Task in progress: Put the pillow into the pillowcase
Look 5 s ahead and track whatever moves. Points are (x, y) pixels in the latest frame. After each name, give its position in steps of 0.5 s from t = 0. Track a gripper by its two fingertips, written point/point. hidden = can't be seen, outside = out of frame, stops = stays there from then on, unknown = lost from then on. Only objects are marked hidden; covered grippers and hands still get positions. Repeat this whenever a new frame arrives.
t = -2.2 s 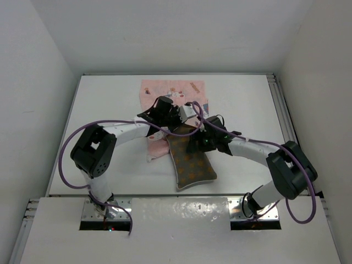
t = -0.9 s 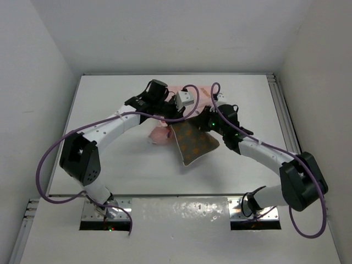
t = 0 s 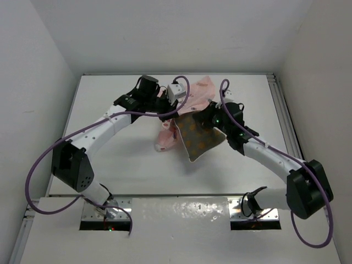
grey pillow with orange spots: (197, 133) (192, 131) (193, 131) (192, 140) (191, 141) (190, 140) (190, 118) (189, 102) (186, 105) (186, 119) (193, 135)
pink pillowcase with cartoon rabbits: (181, 107) (168, 113) (164, 118) (158, 114) (157, 113) (157, 112) (162, 108) (161, 107) (151, 115) (151, 120) (159, 118)
robot's left gripper: (179, 116)/(180, 117) (175, 112)/(175, 112) (181, 120)/(181, 121) (171, 133)/(171, 134) (175, 129)/(178, 135) (174, 127)/(175, 127) (185, 111)/(186, 112) (187, 101)/(188, 102) (185, 101)/(186, 102) (175, 103)/(175, 104) (170, 118)/(176, 129)
robot's right gripper: (195, 114)/(196, 114) (187, 112)/(188, 112) (185, 111)/(186, 111) (189, 127)/(205, 129) (202, 145)/(217, 151) (200, 145)/(200, 146) (187, 109)/(189, 109) (190, 96)/(192, 96) (183, 93)/(185, 93) (188, 100)/(190, 101) (203, 134)/(218, 140)

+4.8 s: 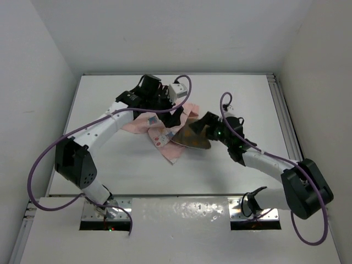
pink pillowcase with cartoon rabbits: (162, 121) (155, 113) stops
robot's left gripper: (172, 110)/(180, 123) (168, 134)/(172, 143) (162, 143)/(167, 156) (167, 149)/(169, 162) (165, 149)/(169, 161) (157, 150)/(163, 162) (157, 148)/(164, 159) (155, 149)/(162, 161) (159, 149)/(162, 154) (176, 128)/(184, 142) (176, 126)/(179, 129)
robot's right gripper: (190, 124)/(203, 129) (207, 137)/(221, 142) (200, 141)/(212, 146) (199, 142)/(200, 143) (195, 141)/(209, 146) (205, 142)/(222, 148) (209, 140)/(226, 145) (215, 146)/(231, 153) (215, 152)/(231, 159) (209, 143)/(225, 148) (202, 142)/(217, 147)

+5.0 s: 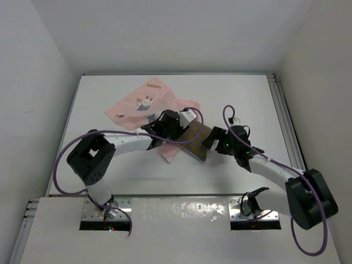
grey pillow with orange spots: (194, 137) (189, 133) (198, 114) (200, 113) (198, 121) (207, 140) (207, 140) (207, 140) (207, 141) (207, 134) (217, 101)
pink pillowcase with cartoon rabbits: (155, 113) (158, 109) (177, 121) (166, 120) (161, 132) (158, 139) (158, 139) (158, 139) (158, 139) (170, 126) (186, 100)
robot's left gripper: (175, 126)/(180, 131) (188, 118)/(188, 118) (193, 108)/(194, 109) (198, 106)/(199, 107) (195, 112)/(197, 115) (186, 111)/(195, 126) (184, 111)/(194, 124) (186, 109)/(197, 119) (195, 121)/(196, 122) (208, 111)/(209, 112) (218, 85)/(219, 85)
robot's right gripper: (203, 142)/(218, 146) (195, 138)/(196, 139) (200, 104)/(201, 104) (201, 101)/(202, 101) (196, 111)/(198, 111) (212, 137)/(227, 142) (217, 132)/(231, 139) (212, 138)/(225, 144) (209, 140)/(221, 146) (210, 137)/(211, 137) (216, 97)/(217, 96)

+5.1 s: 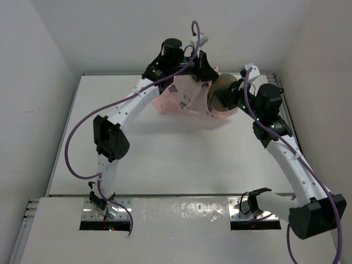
grey pillow with orange spots: (220, 92) (218, 89) (219, 92) (227, 103) (228, 113) (222, 125) (208, 146) (207, 144) (201, 146) (204, 147) (208, 149)
pink pillowcase with cartoon rabbits: (190, 95) (186, 82) (186, 95) (194, 121) (186, 118) (180, 126) (168, 137) (166, 137) (177, 129) (189, 122) (190, 119)
robot's left gripper: (220, 77)/(221, 78) (224, 74)/(224, 74) (225, 75)/(225, 75) (223, 84)/(223, 84) (222, 88)/(222, 89) (218, 91)/(218, 92) (194, 84)/(207, 96) (169, 127)/(172, 137) (164, 133)/(167, 140) (182, 100)/(189, 113) (190, 132)/(193, 140)
robot's right gripper: (215, 91)/(217, 90) (212, 90)/(214, 89) (205, 91)/(215, 87) (220, 97)/(235, 96) (223, 109)/(239, 112) (220, 124)/(221, 124) (210, 142)/(212, 142) (209, 138)/(211, 139) (206, 142)/(208, 143) (212, 139)/(227, 145) (220, 137)/(237, 142)

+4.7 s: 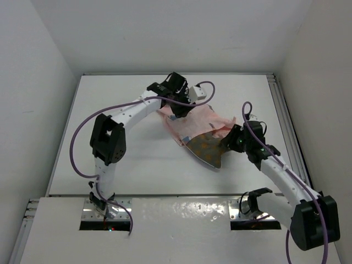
grey pillow with orange spots: (207, 147) (209, 150) (209, 151) (208, 149) (209, 147) (212, 145) (216, 143) (223, 139) (222, 139) (215, 141) (216, 142)
pink pillowcase with cartoon rabbits: (193, 121) (189, 118) (188, 117) (187, 116) (185, 123) (182, 137) (180, 151) (187, 165) (194, 180) (193, 186) (193, 188)
robot's left gripper: (184, 111)/(187, 117) (190, 138)/(192, 147) (189, 138)/(190, 139) (189, 138)/(190, 139) (190, 140)/(190, 141) (208, 137)/(208, 138) (212, 137)/(212, 138) (216, 131)/(216, 133) (214, 132)/(214, 133) (214, 134)/(214, 135) (213, 136)/(214, 137)
robot's right gripper: (222, 141)/(228, 143) (221, 136)/(238, 141) (207, 142)/(222, 144) (200, 146)/(216, 148) (202, 134)/(203, 134) (202, 122)/(203, 122) (202, 130)/(205, 131) (217, 121)/(239, 123) (228, 135)/(248, 141) (216, 138)/(232, 146) (214, 144)/(221, 150)

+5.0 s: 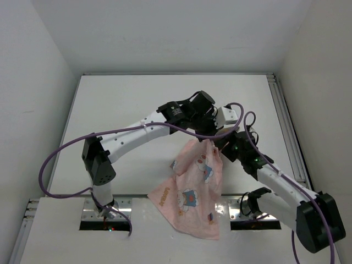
grey pillow with orange spots: (216, 142) (217, 142) (218, 142) (219, 143) (221, 130) (220, 121) (214, 129) (207, 138) (203, 145) stops
pink pillowcase with cartoon rabbits: (193, 188) (197, 190) (198, 192) (199, 193) (210, 179) (226, 155) (235, 147) (243, 150) (244, 152) stops
robot's left gripper: (213, 136)/(214, 137) (207, 116)/(216, 136) (211, 117)/(221, 130) (222, 139)/(223, 140) (220, 128)/(220, 130) (214, 129)/(214, 131) (217, 123)/(217, 131) (210, 94)/(216, 110) (215, 115)/(218, 129) (223, 131)/(223, 133) (208, 116)/(209, 116)
robot's right gripper: (215, 144)/(221, 150) (224, 148)/(225, 148) (225, 151)/(225, 151) (227, 152)/(227, 153) (231, 134)/(232, 134) (239, 101)/(239, 101) (234, 103)/(234, 103) (229, 112)/(229, 112) (229, 116)/(229, 116) stops

